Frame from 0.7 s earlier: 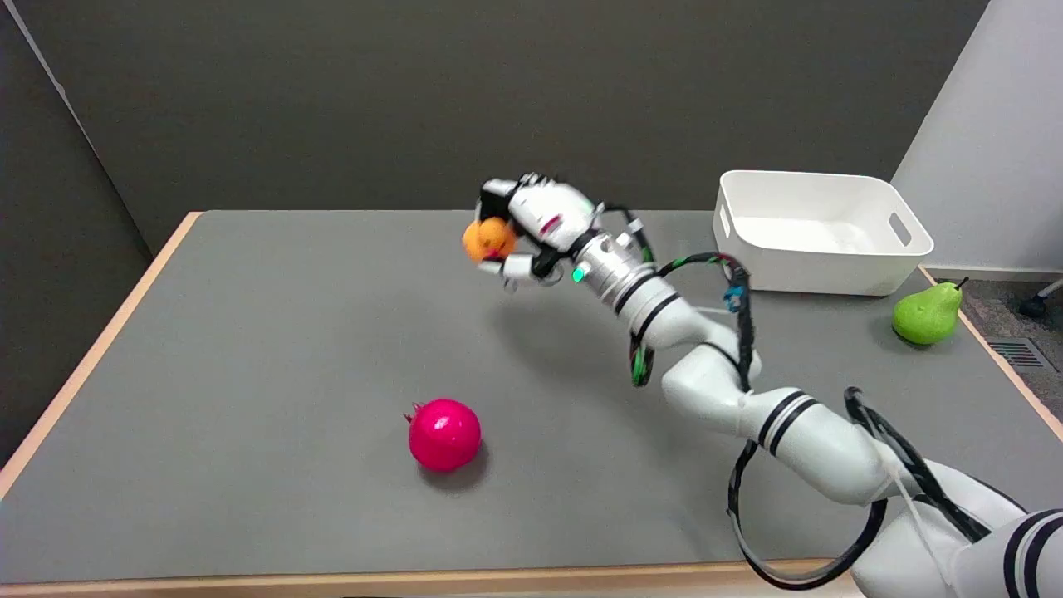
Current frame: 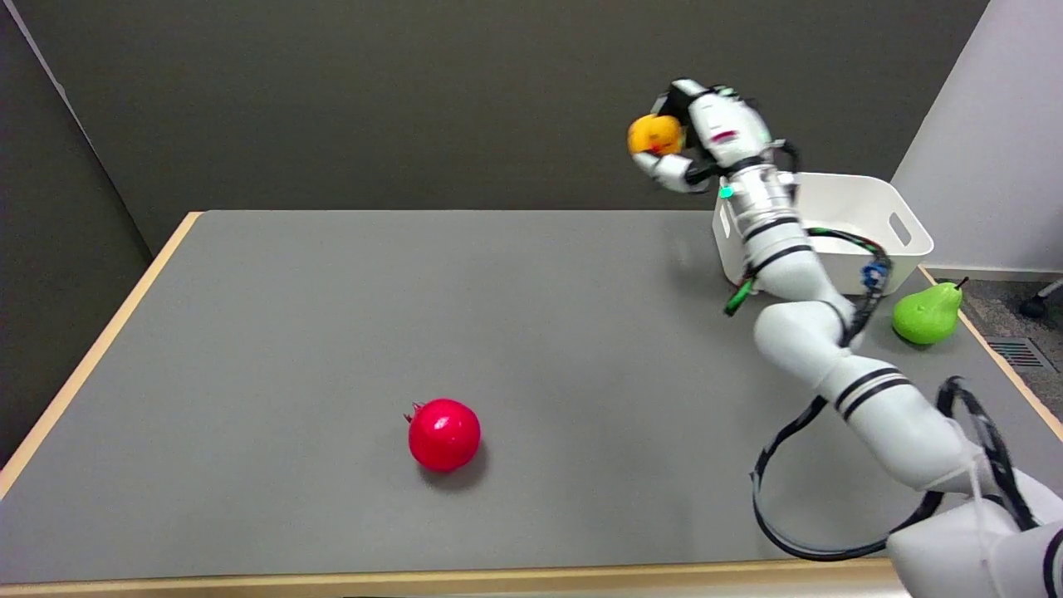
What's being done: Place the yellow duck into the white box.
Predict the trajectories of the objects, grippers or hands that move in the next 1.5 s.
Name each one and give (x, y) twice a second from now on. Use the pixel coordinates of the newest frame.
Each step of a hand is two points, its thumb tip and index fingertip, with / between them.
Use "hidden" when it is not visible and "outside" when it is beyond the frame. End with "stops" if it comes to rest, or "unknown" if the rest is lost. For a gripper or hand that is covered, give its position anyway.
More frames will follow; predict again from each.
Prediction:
yellow duck: (656, 136) (781, 138) (797, 196) (761, 249)
white robot hand: (636, 156)/(656, 111) (758, 155)/(785, 117) (791, 181)/(835, 142) (786, 181)/(857, 130)

